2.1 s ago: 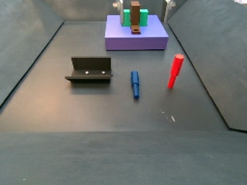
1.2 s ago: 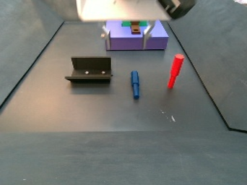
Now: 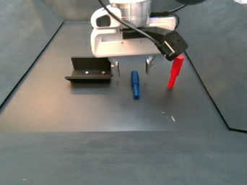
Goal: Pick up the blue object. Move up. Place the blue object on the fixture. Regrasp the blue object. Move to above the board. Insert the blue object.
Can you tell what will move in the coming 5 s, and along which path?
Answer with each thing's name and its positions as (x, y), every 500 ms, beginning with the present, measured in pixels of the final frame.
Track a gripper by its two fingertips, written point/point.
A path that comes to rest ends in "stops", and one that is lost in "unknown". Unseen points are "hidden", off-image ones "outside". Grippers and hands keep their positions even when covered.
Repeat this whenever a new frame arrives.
blue peg: (135, 85) (134, 85) (134, 84) (135, 84) (136, 84) (136, 79) (133, 69) (124, 60) (113, 54) (105, 57) (99, 60)
gripper: (118, 74)/(145, 73) (119, 77)/(145, 76) (126, 78)/(138, 77) (127, 77)/(139, 76) (128, 77)/(140, 77) (127, 76)/(139, 76) (128, 64)/(141, 64) (115, 50)/(129, 50) (107, 42)/(120, 43) (100, 45)/(113, 47) (96, 48)/(108, 50)

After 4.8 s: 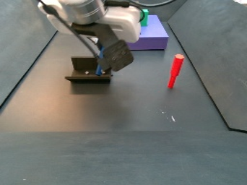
blue peg: (101, 59) (95, 61) (94, 61) (93, 61) stops
gripper: (98, 47)/(110, 49) (93, 49)/(105, 51) (91, 49)/(103, 51) (90, 48)/(102, 49) (86, 51)/(98, 51) (82, 46)/(108, 46) (77, 41)/(105, 40) (69, 44)/(97, 44) (69, 45)/(98, 45) (73, 44)/(103, 44) (75, 45)/(104, 45)

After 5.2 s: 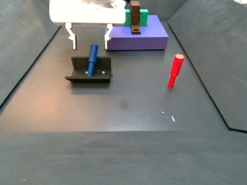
blue peg: (93, 59) (93, 59) (93, 59) (93, 59) (96, 59) (93, 59) (92, 56) (86, 37) hidden hidden hidden
gripper: (76, 48)/(104, 49) (78, 53)/(105, 53) (81, 55)/(108, 55) (82, 56)/(109, 56) (90, 56)/(102, 56) (87, 54)/(99, 55) (86, 52)/(98, 52) (79, 31)/(93, 32) outside outside outside

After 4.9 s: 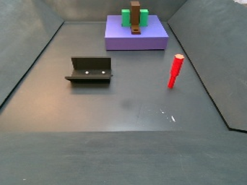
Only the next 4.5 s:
blue peg: hidden hidden hidden hidden (131, 1) (132, 3) (132, 4) (133, 6) hidden hidden
gripper: outside outside outside outside outside outside outside (128, 0)/(137, 0) (128, 6)/(136, 6) (127, 9)/(135, 8)

